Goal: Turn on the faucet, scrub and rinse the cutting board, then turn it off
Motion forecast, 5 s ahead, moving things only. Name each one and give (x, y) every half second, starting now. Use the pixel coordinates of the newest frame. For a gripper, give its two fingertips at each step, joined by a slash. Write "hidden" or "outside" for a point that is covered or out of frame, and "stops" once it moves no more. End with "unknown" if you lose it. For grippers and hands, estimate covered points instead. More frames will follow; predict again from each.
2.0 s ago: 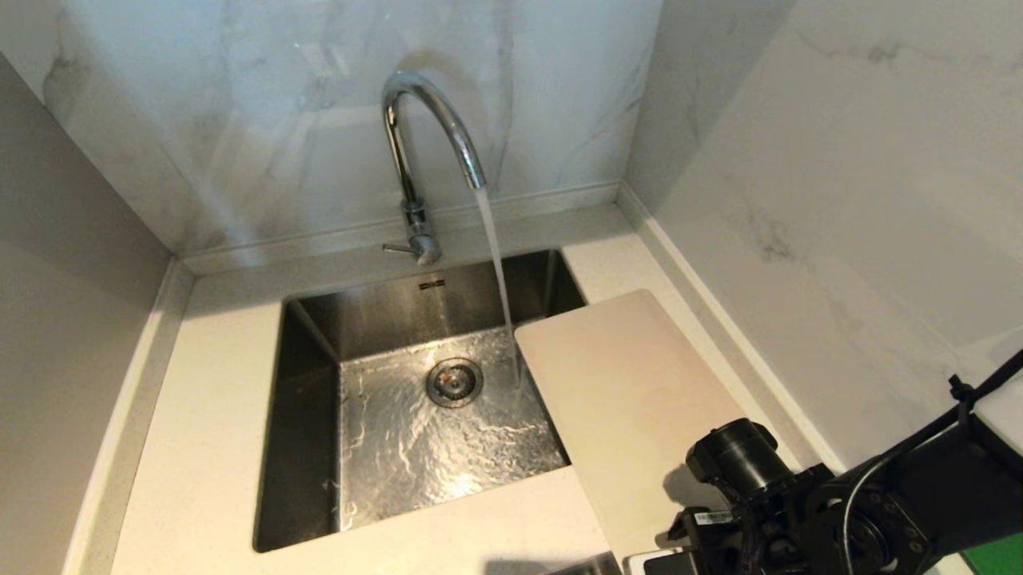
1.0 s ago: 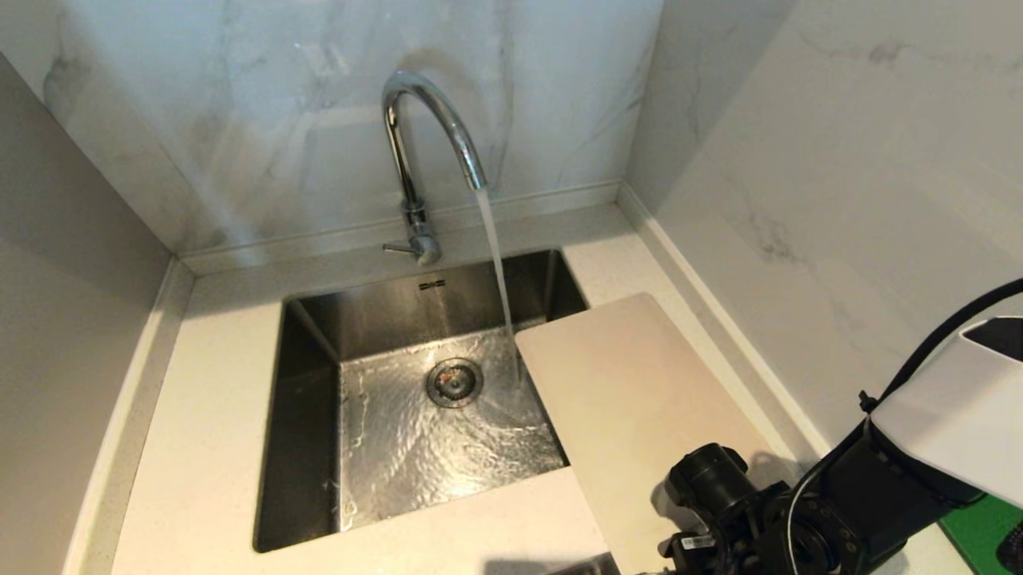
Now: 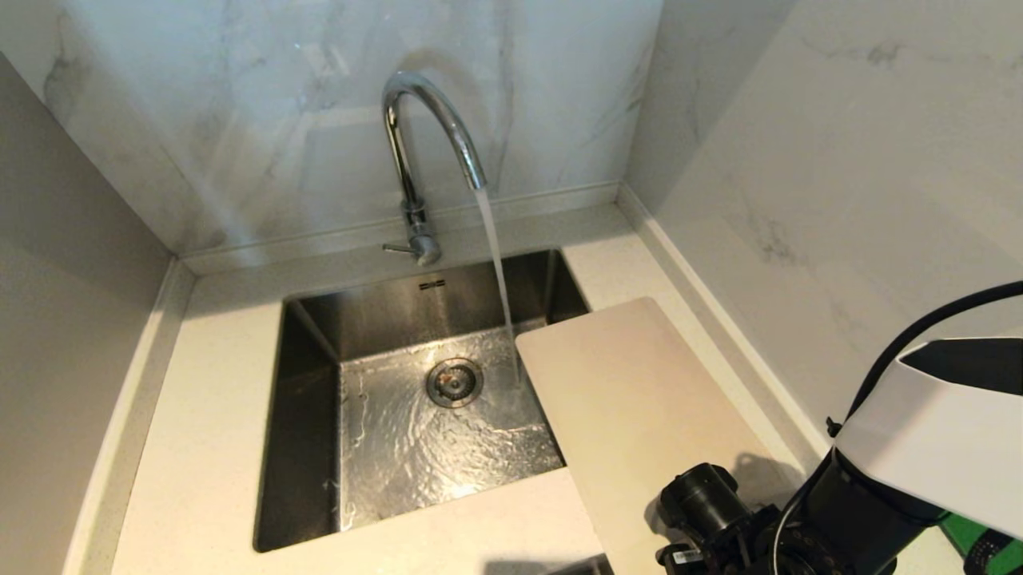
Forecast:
beige cutting board: (647, 441) (647, 441) (647, 442) (648, 454) (649, 463) (649, 463) (651, 460) (663, 448) (675, 435) (686, 425) (691, 417)
robot's right gripper: outside outside outside outside outside outside outside outside/(692, 563) (705, 544)/(702, 525) (723, 514)/(720, 498) (730, 492)/(726, 478)

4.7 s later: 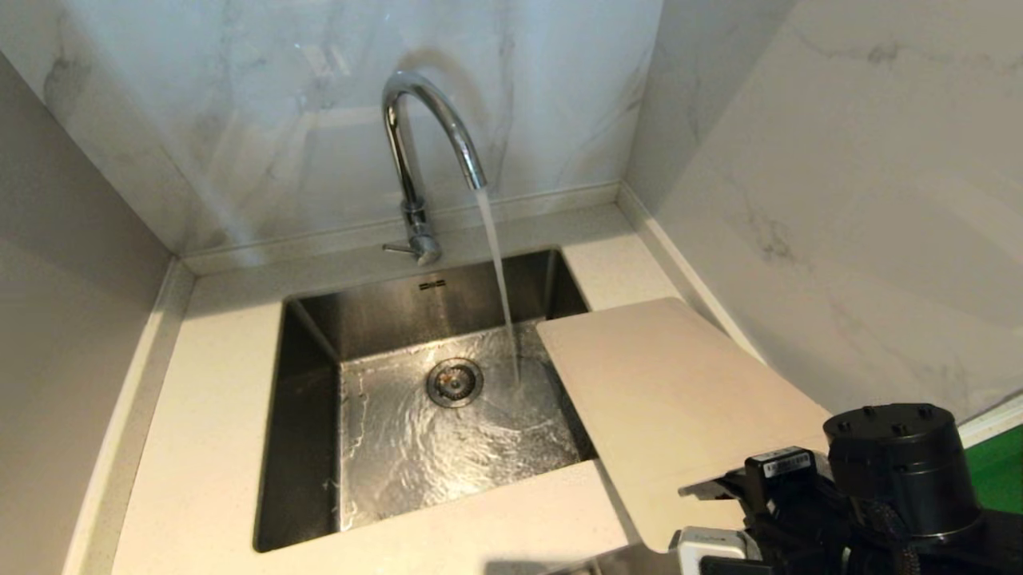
beige cutting board: (691, 422) (691, 414) (686, 408) (680, 403) (646, 423) (616, 453) (579, 441) (559, 421) (545, 396) (541, 363) (535, 340)
robot's right gripper: (727, 504)/(724, 489) (734, 476)/(731, 464) (747, 451)/(745, 440) (738, 455)/(735, 444) (719, 464)/(714, 454) (715, 488)/(709, 480) (681, 454)/(674, 447) (667, 425)/(661, 420) (652, 390)/(646, 386) (639, 352)/(633, 348) (622, 326)/(616, 322)

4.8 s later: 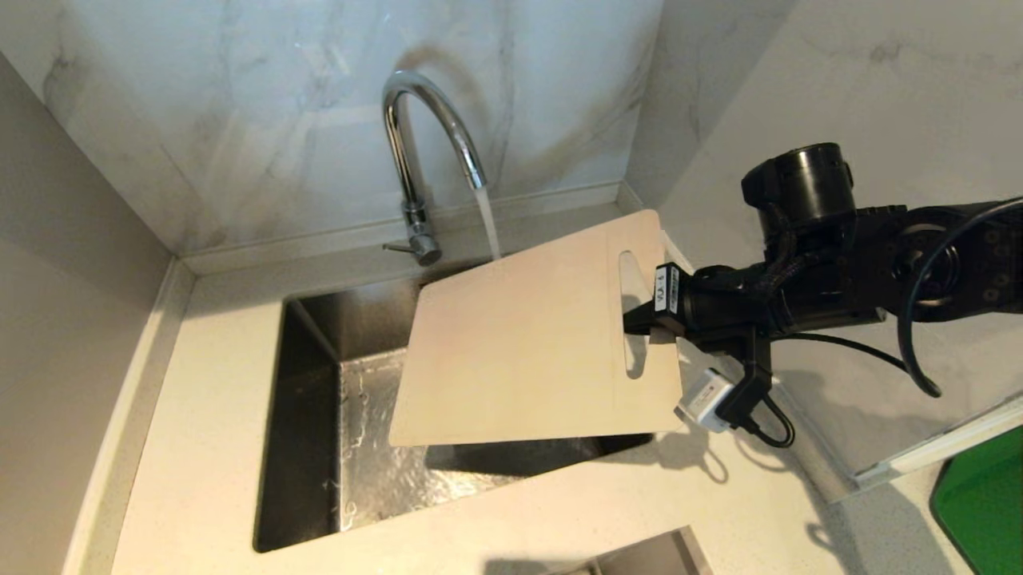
beige cutting board: (535, 340) (534, 338) (527, 335) (520, 328) (512, 320) (501, 316) (490, 323) (479, 332) (470, 338) (468, 349) (478, 367)
robot's right gripper: (627, 329)/(621, 325) (617, 322)/(611, 319) (610, 317)/(604, 314) (603, 303)/(598, 300) (593, 305)/(587, 302) (571, 296)/(566, 294) (561, 303)/(556, 300) (554, 312)/(549, 310) (543, 313)/(538, 311) (543, 329)/(538, 327) (557, 343)/(552, 340)

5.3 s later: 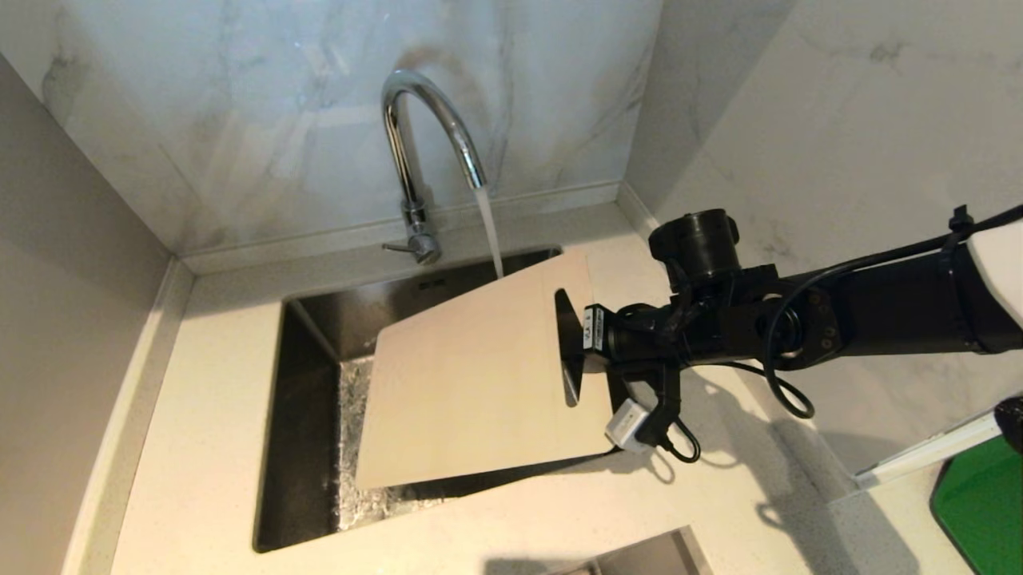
beige cutting board: (484, 379) (490, 359) (491, 372) (486, 387) (476, 398) (468, 399) (462, 396) (459, 391) (455, 387) (453, 388) (447, 395)
yellow and green sponge: hidden hidden hidden hidden hidden hidden hidden hidden (53, 240) (169, 282) (277, 318)
robot's left gripper: outside outside outside outside outside outside outside outside (72, 233)/(75, 232) (186, 284)/(189, 283) (279, 305)/(282, 305)
robot's right gripper: (566, 355)/(561, 353) (583, 339)/(578, 336) (587, 352)/(582, 349) (581, 373)/(576, 369) (577, 382)/(572, 378) (573, 379)/(569, 374) (570, 377)/(565, 373) (567, 376)/(562, 372) (560, 370)/(555, 366) stops

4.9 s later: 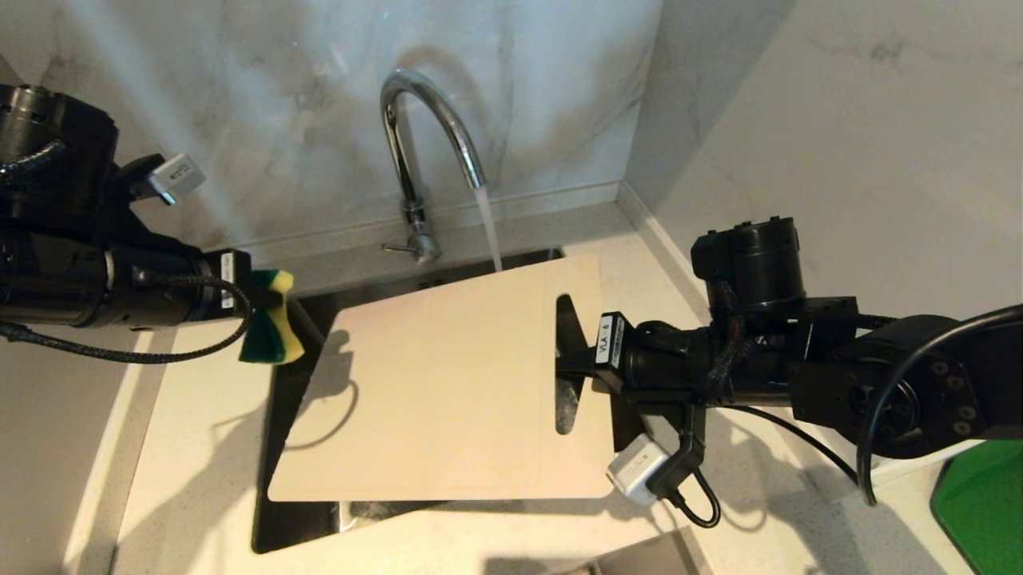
beige cutting board: (451, 390) (422, 432) (397, 468) (404, 465) (412, 453) (410, 442) (407, 441) (405, 439) (402, 434) (403, 434) (432, 429)
yellow and green sponge: (269, 318) (329, 318) (385, 320) (396, 340) (375, 355) (319, 365) (259, 371) (248, 360) (280, 347) (379, 409) (373, 421)
robot's left gripper: (270, 305)/(272, 305) (336, 301)/(338, 301) (385, 305)/(387, 304) (393, 328)/(395, 328) (364, 342)/(366, 341) (310, 355)/(312, 355) (253, 360)/(255, 359) (233, 355)/(235, 355) (283, 325)/(285, 324) (386, 394)/(388, 394) (372, 405)/(374, 405)
robot's right gripper: (558, 372)/(553, 368) (524, 394)/(519, 390) (507, 425)/(501, 422) (510, 418)/(504, 416) (518, 408)/(512, 405) (523, 404)/(517, 401) (523, 403)/(517, 400) (523, 404)/(518, 401) (521, 399)/(516, 396) stops

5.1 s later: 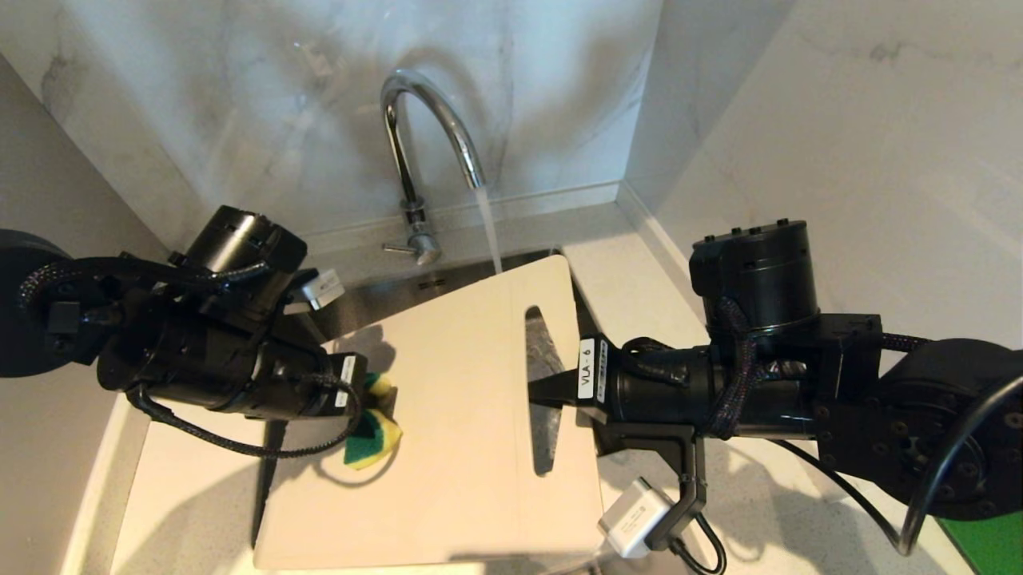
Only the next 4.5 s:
beige cutting board: (436, 428) (437, 423) (432, 422) (429, 420) (435, 412) (440, 404) (452, 401) stops
yellow and green sponge: (371, 422) (322, 431) (261, 426) (236, 402) (314, 434) (392, 465) (414, 468) (377, 496) (330, 502) (284, 503)
robot's left gripper: (364, 408)/(366, 408) (317, 422)/(319, 422) (253, 427)/(255, 426) (220, 369)/(222, 368) (305, 383)/(307, 383) (404, 451)/(407, 452) (414, 451)/(416, 451) (372, 482)/(374, 483) (330, 496)/(332, 495) (284, 493)/(286, 493)
robot's right gripper: (527, 394)/(522, 391) (532, 389)/(527, 386) (533, 388)/(528, 385) (539, 391)/(534, 388) (540, 388)/(536, 385) (548, 380)/(543, 377) stops

